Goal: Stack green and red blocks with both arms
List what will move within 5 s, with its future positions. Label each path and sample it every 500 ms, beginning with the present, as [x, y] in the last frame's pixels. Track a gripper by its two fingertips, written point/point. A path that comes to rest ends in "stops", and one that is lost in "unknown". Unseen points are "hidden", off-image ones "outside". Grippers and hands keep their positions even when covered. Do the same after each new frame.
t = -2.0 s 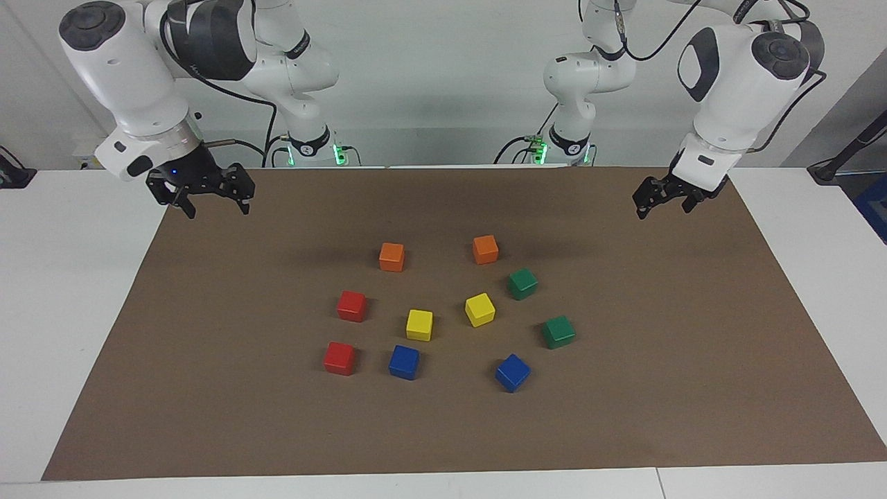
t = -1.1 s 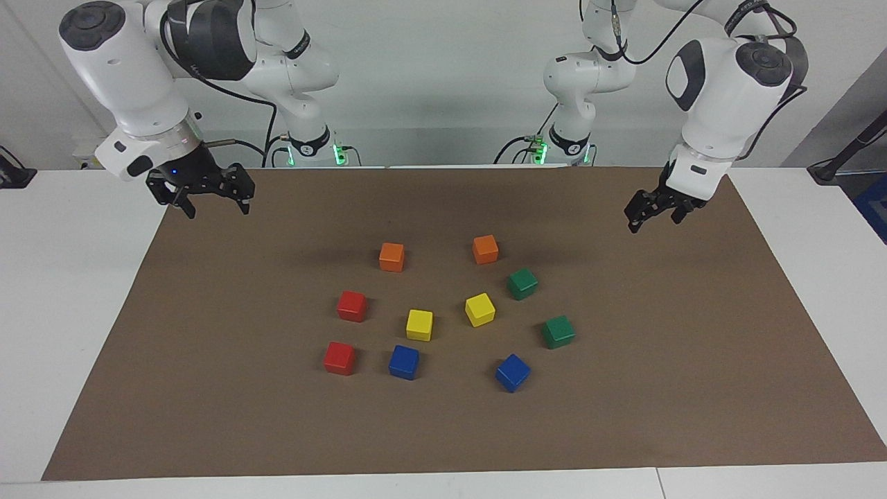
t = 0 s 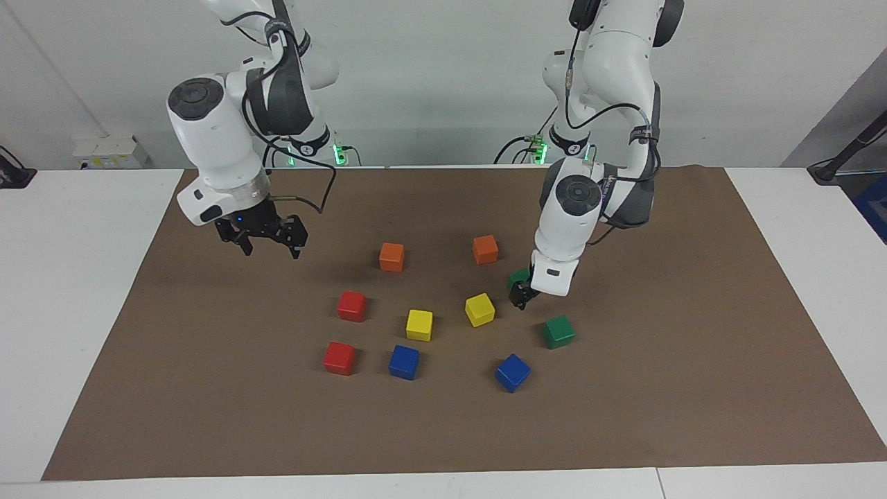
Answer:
red block: [352, 306] [352, 306] [352, 306] [352, 306] [352, 306] [352, 306] [352, 306] [315, 312] [264, 305] [256, 309] [247, 309]
green block: [523, 283] [523, 283] [523, 283] [538, 281] [649, 259] [662, 279] [664, 284] [665, 287] [659, 286] stops
robot's left gripper: [523, 308]/[554, 291] [518, 308]/[548, 291] [508, 309]/[535, 291] [529, 299]/[545, 288] [646, 273]/[668, 269] [650, 293]/[672, 293] [651, 296]/[672, 295] [652, 300]/[673, 298] [647, 301]/[670, 298] [639, 305]/[673, 295] [550, 331]/[584, 316]
robot's right gripper: [251, 253]/[295, 256] [290, 282]/[329, 289] [324, 294]/[362, 300] [326, 302]/[364, 308] [327, 304]/[365, 308] [337, 307]/[366, 309] [342, 308]/[364, 309] [303, 311]/[325, 312] [253, 304]/[277, 304] [246, 309]/[269, 309] [236, 311]/[259, 311]

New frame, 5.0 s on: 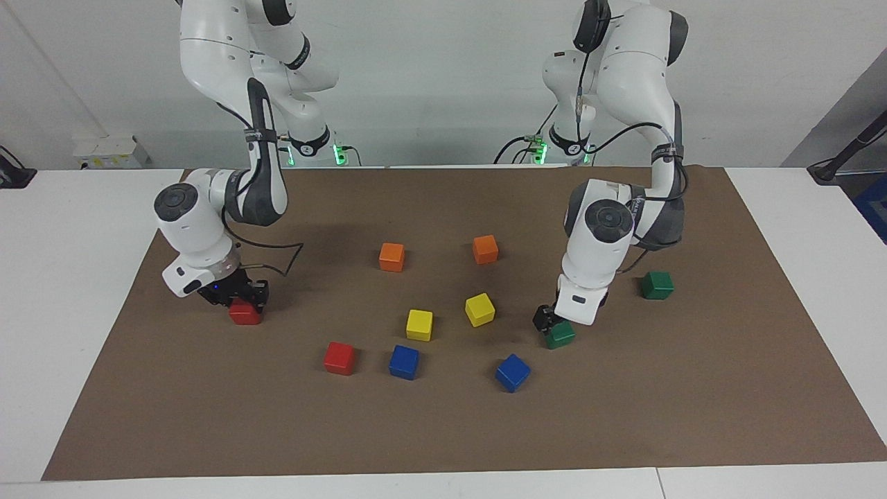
red block: [340, 358] [340, 358] [340, 358] [340, 358] [340, 358] [340, 358] [340, 358] [336, 354] [304, 329] [234, 287] [234, 296]
green block: [559, 331] [559, 331] [566, 326] [602, 301] [661, 262] [671, 264] [668, 272] stops
robot's left gripper: [549, 332]/[583, 317] [550, 344]/[584, 330] [543, 341]/[569, 329] [607, 289]/[627, 282] [653, 254]/[674, 253] [657, 264]/[678, 264] [655, 273]/[676, 273] [654, 275]/[675, 275] [651, 274]/[679, 273] [665, 260]/[704, 259] [664, 233]/[707, 232]
robot's right gripper: [236, 311]/[259, 311] [229, 310]/[264, 310] [197, 290]/[243, 289] [257, 298]/[301, 303] [313, 345]/[355, 353] [315, 362]/[357, 370] [319, 364]/[359, 371] [329, 367]/[351, 371] [295, 337]/[320, 339] [225, 293]/[249, 293] [226, 308]/[250, 308]

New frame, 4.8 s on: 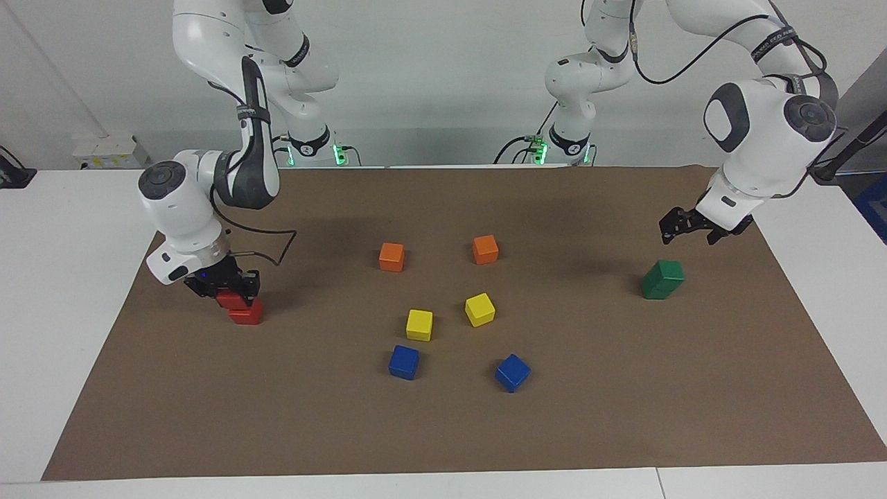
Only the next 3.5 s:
robot's left gripper: [669, 241]/[710, 240] [651, 223]/[692, 221] [655, 220]/[697, 216] [658, 219]/[699, 215] [657, 217]/[699, 212] [662, 205]/[705, 201] stops
robot's right gripper: [225, 304]/[249, 304] [227, 309]/[250, 309] [218, 307]/[256, 307] [199, 259]/[246, 257] [197, 209]/[245, 205] [199, 207]/[247, 204] [197, 208]/[245, 205] [192, 209]/[241, 207]

